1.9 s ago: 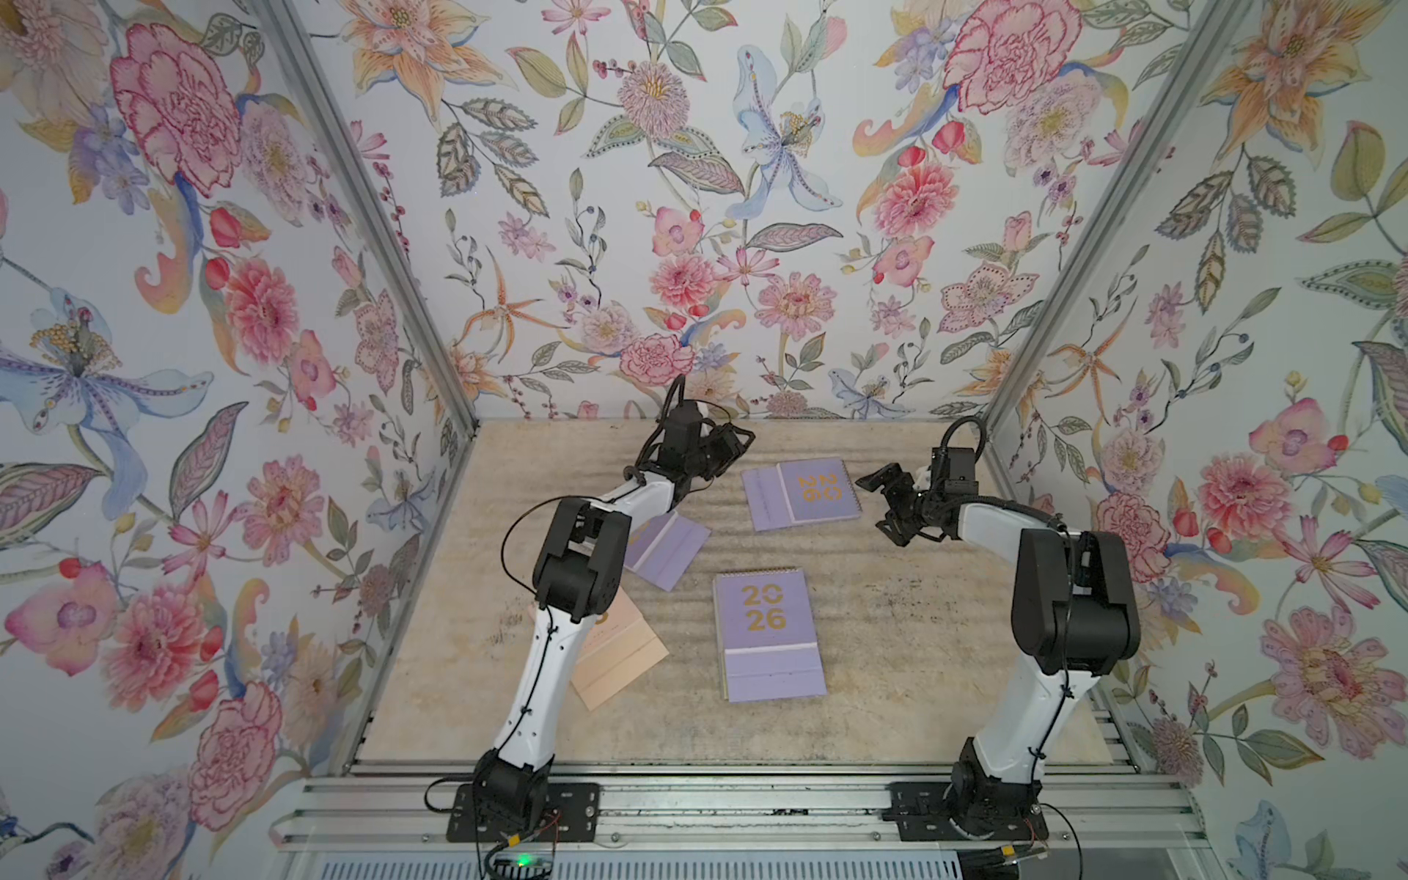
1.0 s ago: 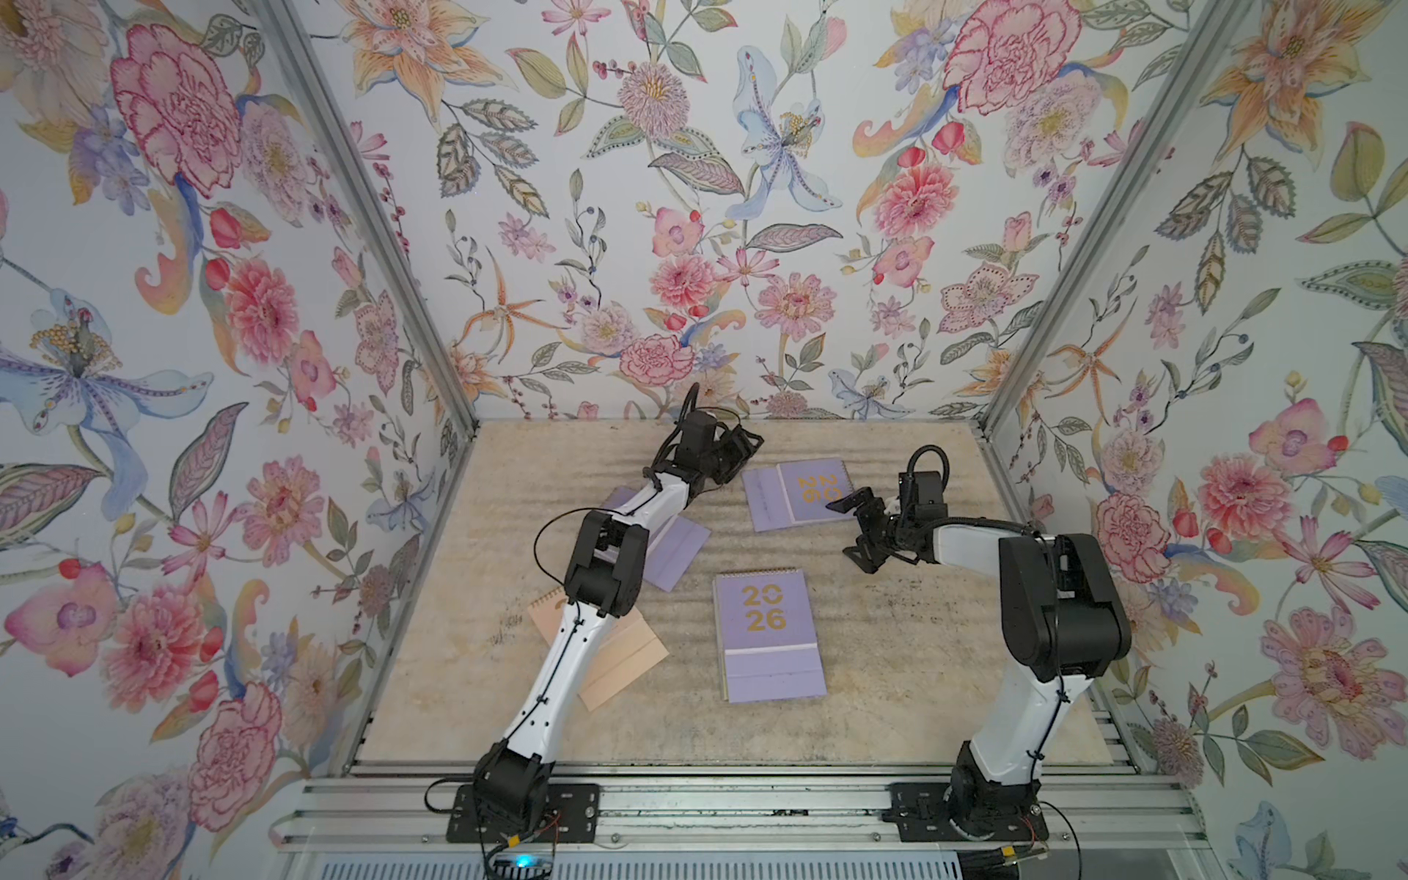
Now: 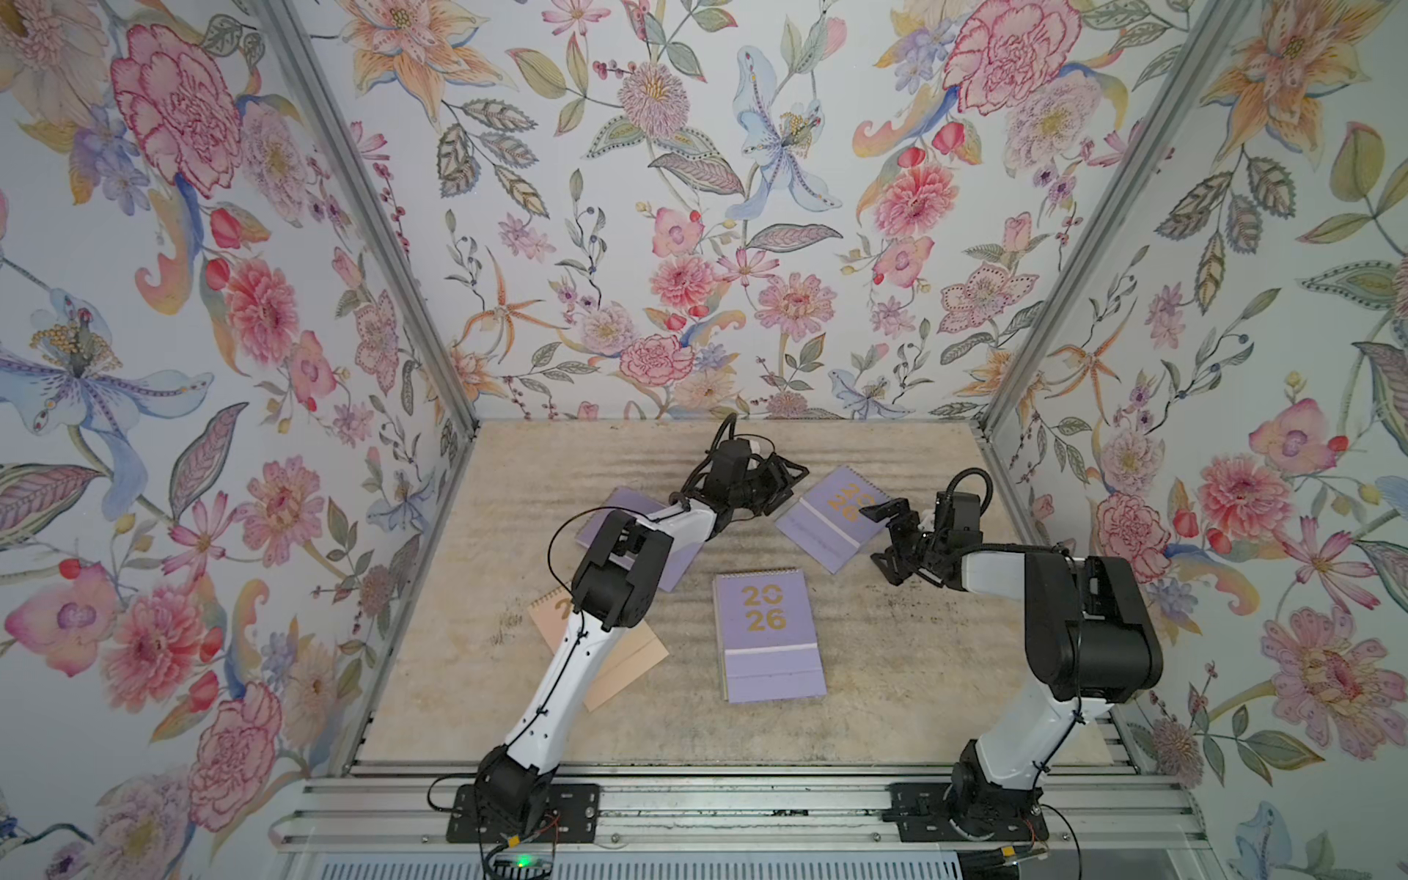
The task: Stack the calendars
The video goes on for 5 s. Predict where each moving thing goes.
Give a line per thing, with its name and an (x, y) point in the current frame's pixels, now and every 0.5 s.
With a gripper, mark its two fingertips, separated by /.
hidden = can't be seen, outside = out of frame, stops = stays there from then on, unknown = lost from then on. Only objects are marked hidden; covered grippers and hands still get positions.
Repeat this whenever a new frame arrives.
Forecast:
purple 2026 calendar: (834, 517) (833, 516) (831, 512) (829, 506) (841, 506) (847, 508) (848, 514) (819, 548) (788, 589) (768, 614) (768, 621)
robot's left gripper: (791, 488)/(806, 469) (799, 488)/(814, 468) (799, 490)/(813, 471) (796, 491)/(810, 473) (801, 498)/(815, 479) (794, 499)/(808, 480) (769, 509)/(784, 491) (735, 552)/(748, 534) (706, 582)/(719, 564) (693, 609)/(708, 593) (691, 611)/(705, 596)
robot's right gripper: (863, 511)/(874, 556) (868, 508)/(879, 552) (863, 493)/(865, 530) (853, 487)/(850, 513) (856, 497)/(854, 512) (863, 509)/(863, 512) (863, 509)/(864, 512) (833, 545)/(835, 548) (795, 594)/(797, 596) (781, 611)/(783, 612) (782, 619)/(783, 621)

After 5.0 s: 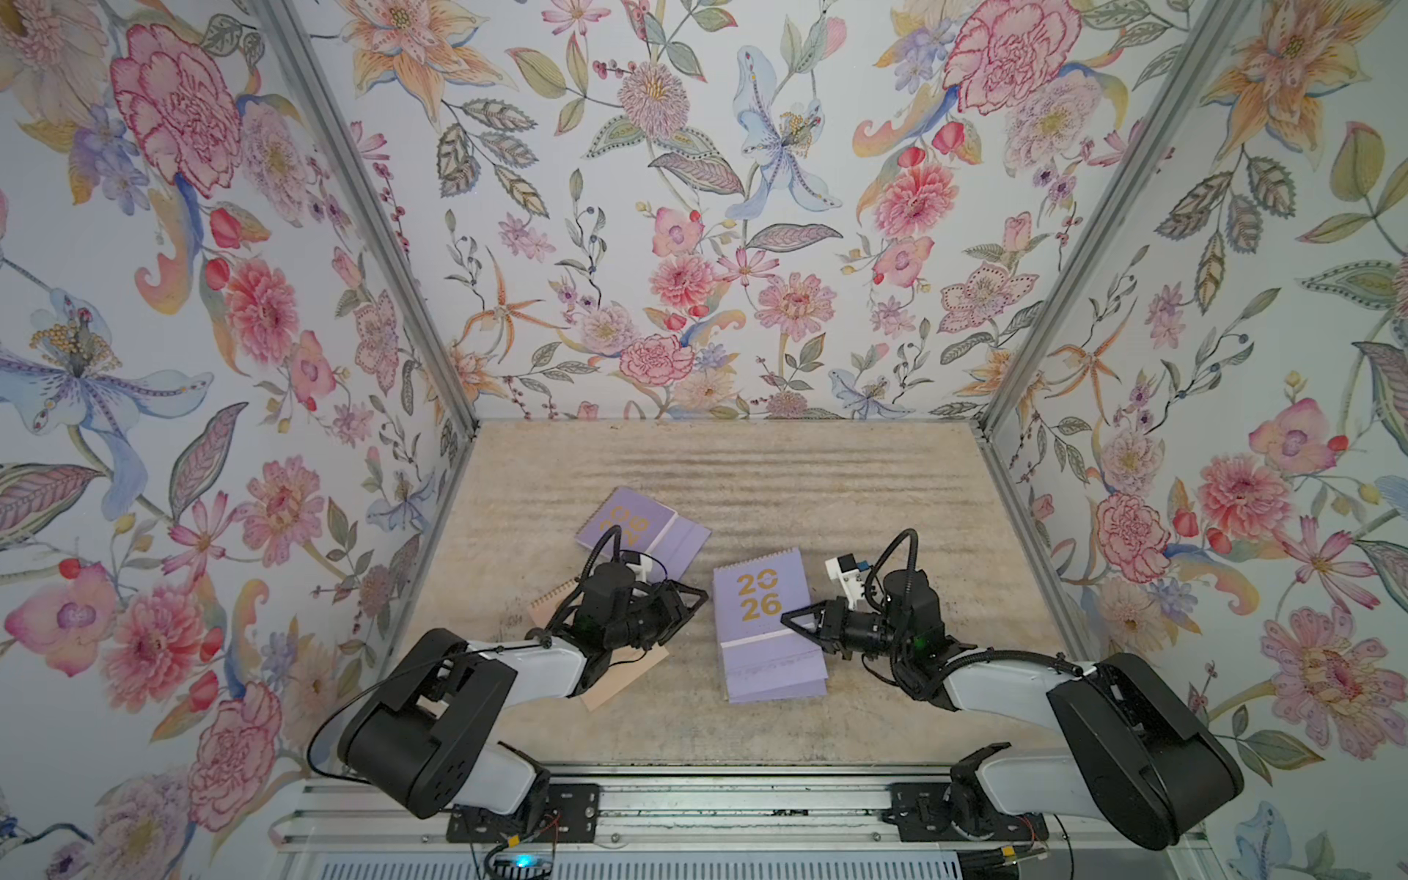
robot's left gripper: (692, 611)/(705, 595) (691, 622)/(705, 607) (694, 621)/(707, 608) (696, 622)/(708, 609) (694, 621)/(707, 608) (671, 584)/(682, 573) (603, 540)/(614, 532) (580, 545)/(585, 542) (586, 547)/(587, 546) (619, 524)/(620, 523) (620, 519)/(622, 518)
robot's right gripper: (782, 618)/(783, 620) (784, 622)/(785, 624) (787, 625)/(793, 631) (797, 619)/(806, 628) (809, 601)/(821, 615) (803, 551)/(824, 564) (754, 494)/(779, 508) (714, 481)/(738, 497) (694, 496)/(717, 512) (680, 496)/(701, 514) (686, 488)/(697, 506)

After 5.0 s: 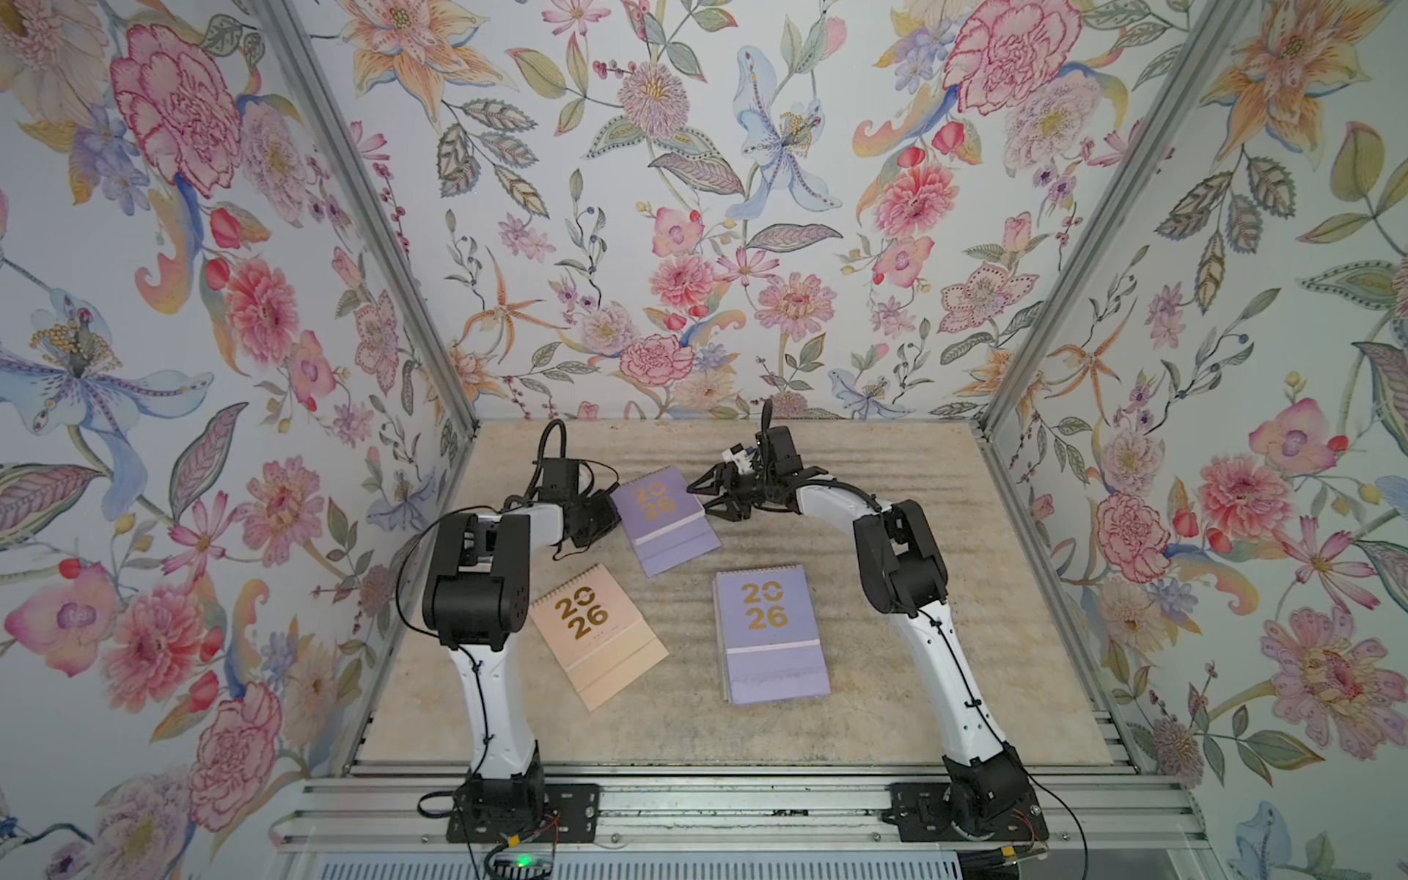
purple 2026 calendar: (664, 521) (669, 515) (673, 517) (671, 515) (685, 511) (717, 515) (758, 540) (780, 584) (772, 619) stops
robot's left gripper: (620, 519)/(622, 518) (626, 519)/(628, 518) (631, 520)/(633, 519) (632, 525)/(634, 523) (627, 515)/(628, 514) (653, 530)/(655, 529) (684, 548)/(685, 548) (699, 558)/(700, 557) (711, 584)/(712, 583) (707, 592)/(708, 592) (710, 600)/(711, 599)
robot's right gripper: (685, 489)/(697, 507) (676, 487)/(681, 499) (679, 501)/(683, 508) (687, 496)/(689, 499) (699, 493)/(701, 495) (734, 495)/(736, 498) (781, 523)/(782, 526) (801, 572)/(802, 574) (786, 600)/(787, 602) stops

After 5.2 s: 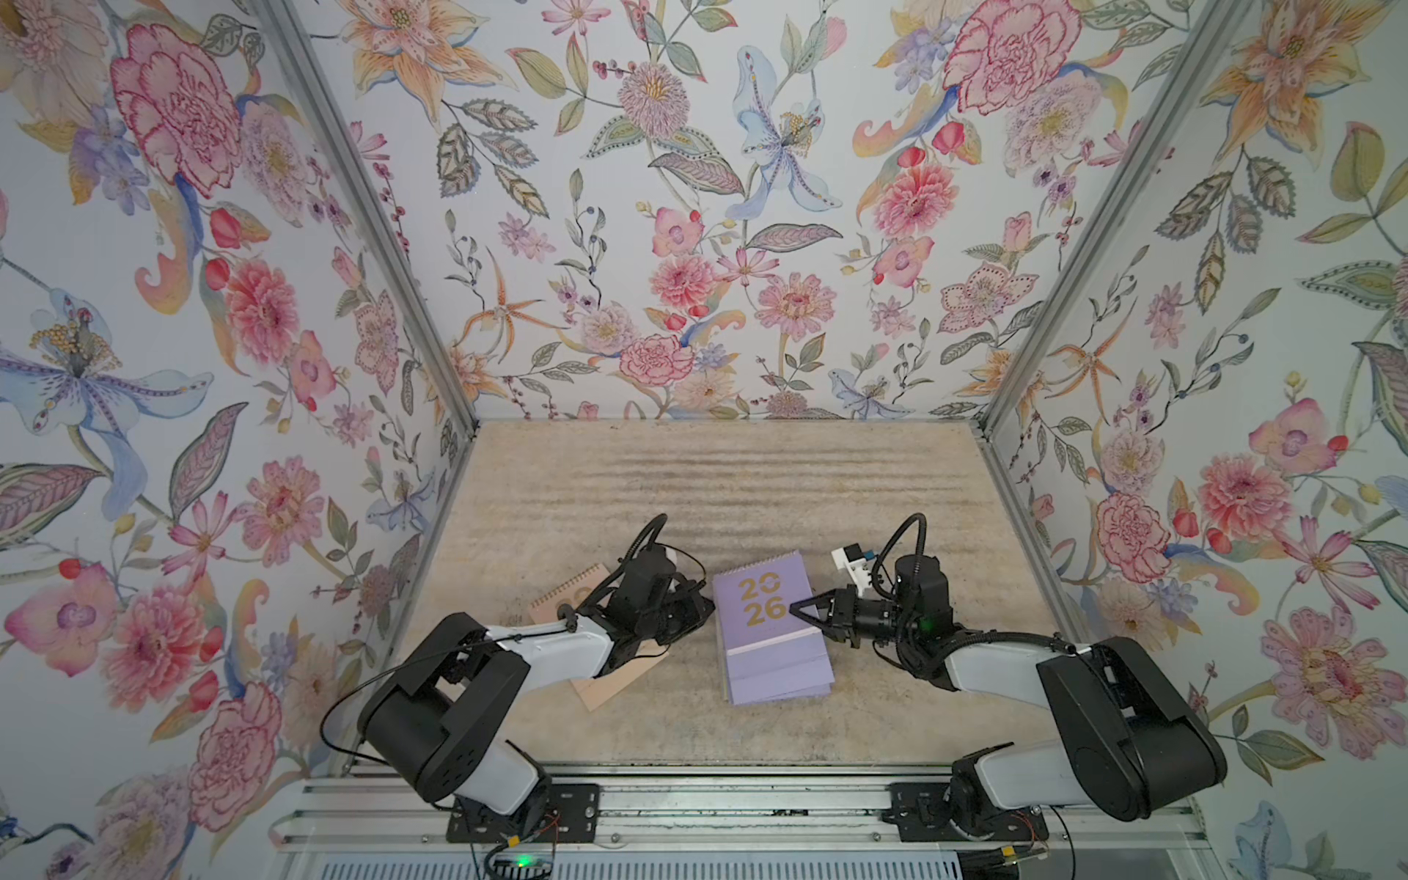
robot's left gripper: (713, 606)/(714, 606) (716, 609)/(717, 608) (718, 610)/(719, 609) (708, 600)/(709, 600) (614, 570)/(614, 570) (548, 599)/(548, 599) (533, 637)/(533, 637) (540, 644)/(540, 644) (543, 637)/(543, 637) (536, 635)/(536, 634) (530, 628)/(530, 628)
robot's right gripper: (791, 609)/(792, 610) (796, 608)/(799, 613) (801, 610)/(809, 621) (813, 600)/(827, 613) (773, 558)/(804, 565) (651, 580)/(688, 578) (622, 592)/(660, 592) (611, 606)/(649, 607) (595, 608)/(631, 612) (595, 595)/(618, 604) (597, 588)/(609, 595)

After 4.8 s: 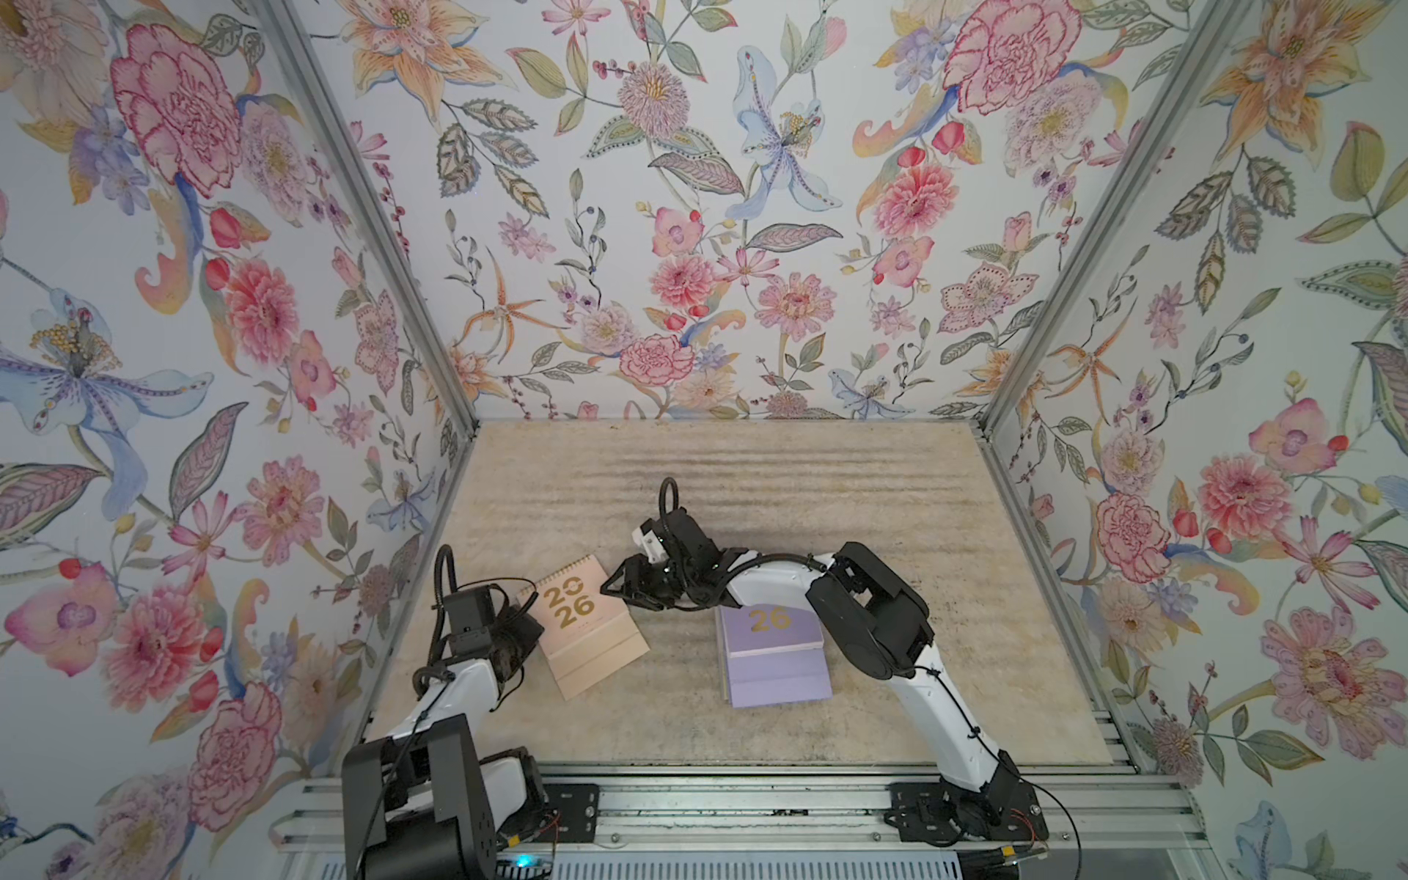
peach 2026 calendar: (583, 623) (579, 607) (583, 610) (591, 613) (597, 605) (634, 575) (692, 558) (761, 578) (788, 621) (778, 627) (776, 625)
robot's left gripper: (534, 631)/(534, 631) (535, 624)/(535, 624) (545, 626)/(545, 626) (551, 629)/(551, 628) (553, 632)/(553, 632) (548, 618)/(555, 607) (583, 570)/(592, 559) (648, 570)/(658, 558) (681, 582)/(693, 570) stops
robot's right gripper: (597, 592)/(614, 600) (583, 581)/(591, 588) (580, 602)/(590, 607) (587, 599)/(598, 604) (596, 598)/(599, 599) (625, 569)/(628, 570) (697, 541)/(699, 542) (785, 557)/(787, 559) (793, 608)/(794, 610) (785, 612)/(787, 613) (782, 610)/(785, 613)

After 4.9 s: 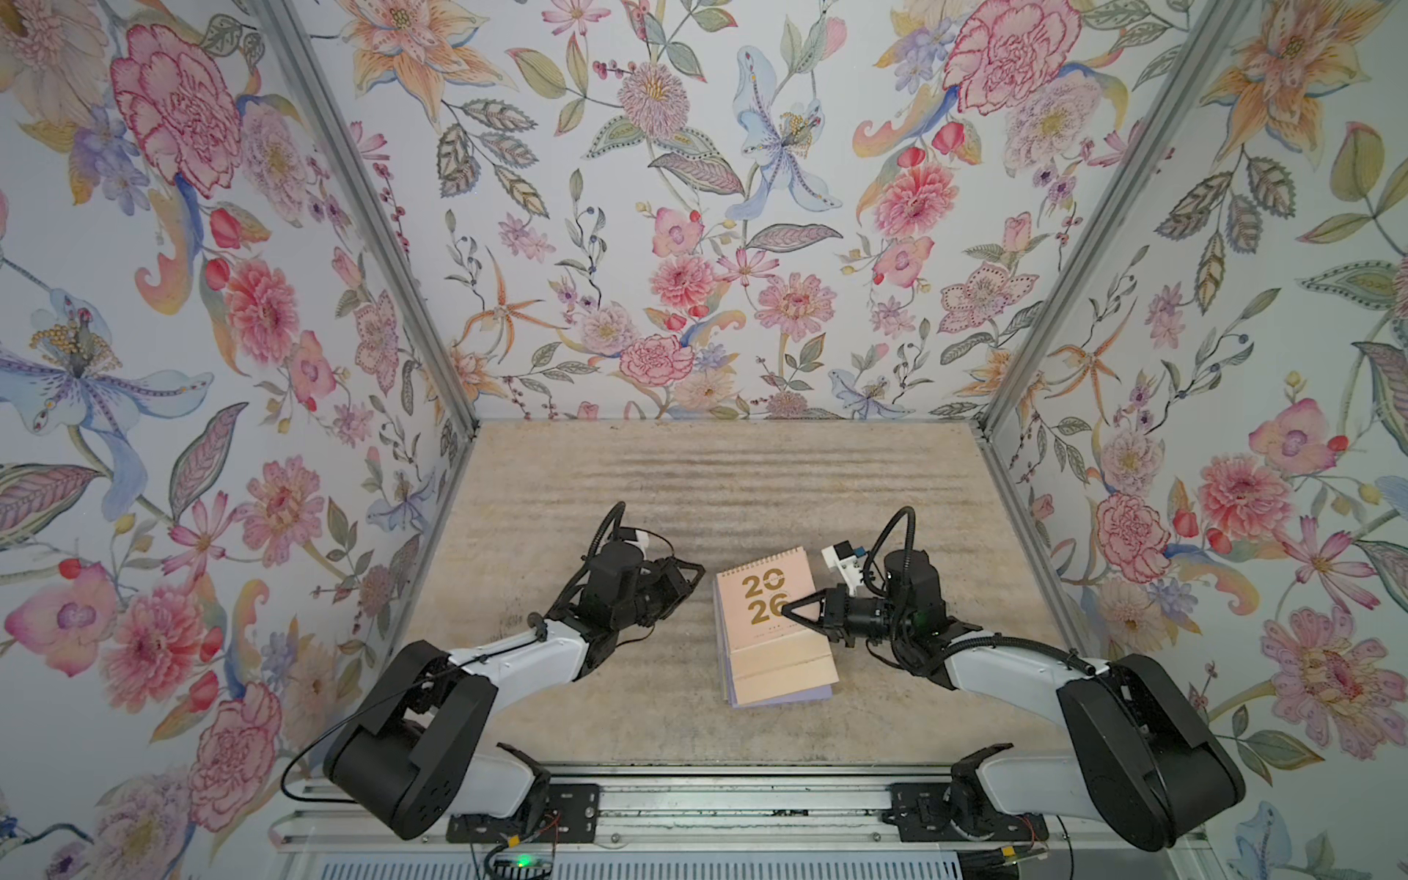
robot's left gripper: (691, 583)/(704, 570) (691, 583)/(704, 570) (704, 583)/(718, 568) (708, 584)/(725, 569) (715, 584)/(733, 569) (714, 584)/(736, 565) (605, 523)/(645, 500) (502, 558)/(562, 550) (495, 556)/(553, 549) stops
robot's right gripper: (783, 610)/(784, 612) (779, 602)/(786, 611) (797, 599)/(804, 608) (812, 593)/(821, 604) (818, 594)/(828, 607) (828, 591)/(840, 605) (868, 562)/(898, 585) (939, 568)/(996, 593) (936, 559)/(994, 578) (916, 545)/(973, 555) (912, 542)/(969, 550)

